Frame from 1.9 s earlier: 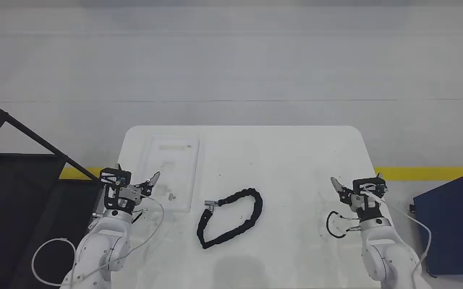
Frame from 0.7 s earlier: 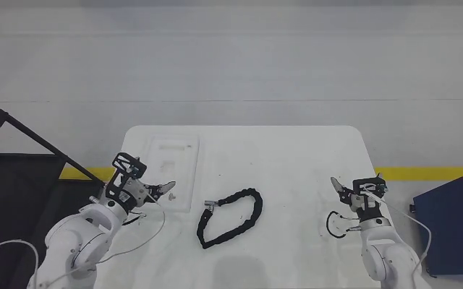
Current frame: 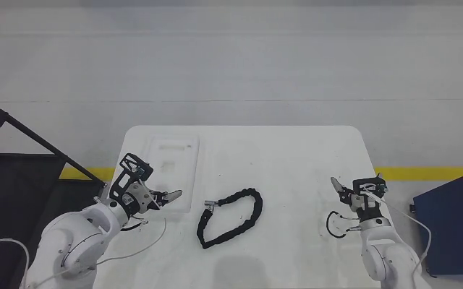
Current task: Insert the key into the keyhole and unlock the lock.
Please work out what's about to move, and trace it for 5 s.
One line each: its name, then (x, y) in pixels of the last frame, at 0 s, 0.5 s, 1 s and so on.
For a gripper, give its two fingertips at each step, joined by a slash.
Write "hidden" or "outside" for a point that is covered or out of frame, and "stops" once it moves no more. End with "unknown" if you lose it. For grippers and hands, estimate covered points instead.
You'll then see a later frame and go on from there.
robot's left gripper: (148, 167)/(183, 194) (159, 190)/(188, 208) (161, 187)/(191, 204) (161, 194)/(185, 207) (164, 196)/(176, 203) (169, 195)/(178, 200) (168, 197)/(175, 200) (171, 197)/(174, 199) (168, 193)/(168, 193) (165, 174)/(165, 174) (174, 197)/(174, 197)

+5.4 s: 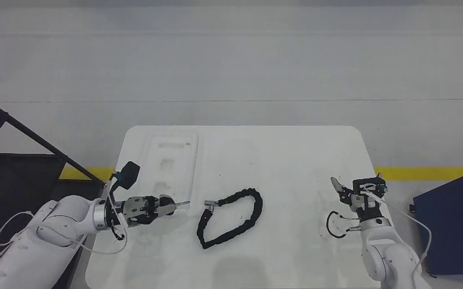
robot's right gripper: (330, 178)/(376, 172) (313, 152)/(364, 134) (239, 178)/(264, 140) (233, 208)/(239, 166) (233, 207)/(239, 165) (233, 221)/(231, 175) (228, 228)/(218, 185) (227, 225)/(219, 185) (222, 211)/(219, 197) (223, 209)/(221, 197) (224, 203)/(224, 202)

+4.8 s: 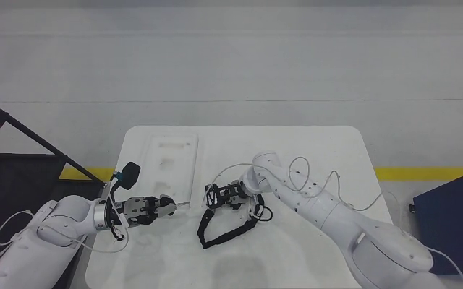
black sleeved chain lock: (230, 218) (232, 220) (235, 222) (236, 225) (234, 228) (238, 227) (239, 219) (242, 216) (236, 218) (239, 204) (239, 199)
robot's right gripper: (224, 205)/(223, 201) (220, 196)/(219, 195) (216, 204)/(216, 203) (230, 205)/(230, 203) (230, 206)/(230, 205) (238, 203)/(238, 202) (239, 194)/(239, 193) (256, 178)/(255, 177) (244, 185)/(244, 184) (243, 181)/(243, 180) (246, 176)/(245, 175)

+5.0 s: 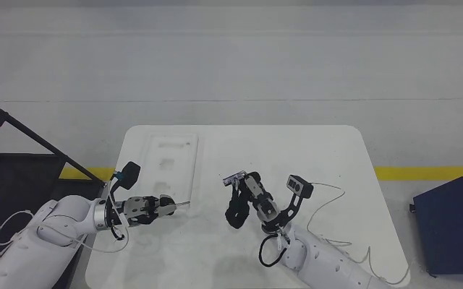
small silver key: (181, 204) (181, 204) (192, 210) (208, 213) (208, 200) (211, 199) (213, 198) stops
black sleeved chain lock: (239, 199) (234, 207) (240, 211) stops
robot's left gripper: (177, 206)/(177, 206) (177, 206)/(177, 206) (178, 206)/(178, 206) (207, 217)/(207, 217) (205, 203)/(205, 203) (207, 201)/(206, 202) (208, 199)/(208, 200) stops
robot's right gripper: (246, 176)/(245, 175) (242, 182)/(241, 181) (248, 187)/(247, 187) stops

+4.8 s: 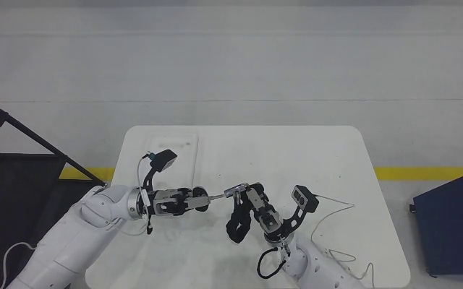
small silver key: (215, 197) (216, 197) (217, 197) (221, 195) (226, 193) (228, 193) (227, 195) (229, 191) stops
robot's left gripper: (210, 199)/(210, 200) (212, 199)/(212, 199) (213, 200)/(212, 200) (217, 199)/(217, 199) (222, 198)/(222, 199) (225, 197)/(225, 198) (226, 199)/(226, 199) (227, 191)/(228, 191) (225, 188)/(225, 189) (233, 190)/(234, 190) (231, 188)/(231, 188)

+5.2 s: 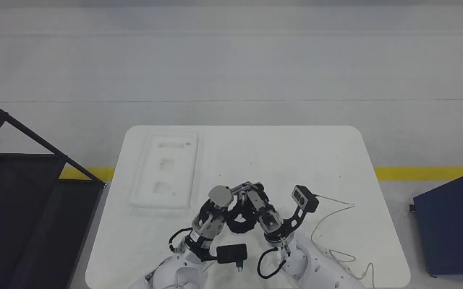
small silver key: (229, 191) (229, 191) (229, 188) (228, 186) (227, 184) (225, 181) (218, 183) (219, 182) (223, 181) (241, 172) (258, 166)
robot's left gripper: (230, 187)/(230, 187) (231, 187)/(231, 188) (215, 181)/(238, 188) (182, 163)/(221, 179) (150, 161)/(195, 182) (197, 194)/(211, 239) (216, 185)/(226, 232) (223, 193)/(230, 224) (227, 209)/(228, 210) (224, 214)/(225, 215) (210, 206)/(210, 207)
robot's right gripper: (248, 187)/(247, 187) (248, 187)/(247, 187) (248, 187)/(247, 187) (248, 187)/(247, 187) (248, 184)/(247, 183) (244, 183)/(244, 182) (235, 186)/(234, 185) (235, 187)/(235, 186) (239, 183)/(239, 182) (255, 172)/(255, 171) (271, 167)/(271, 166)

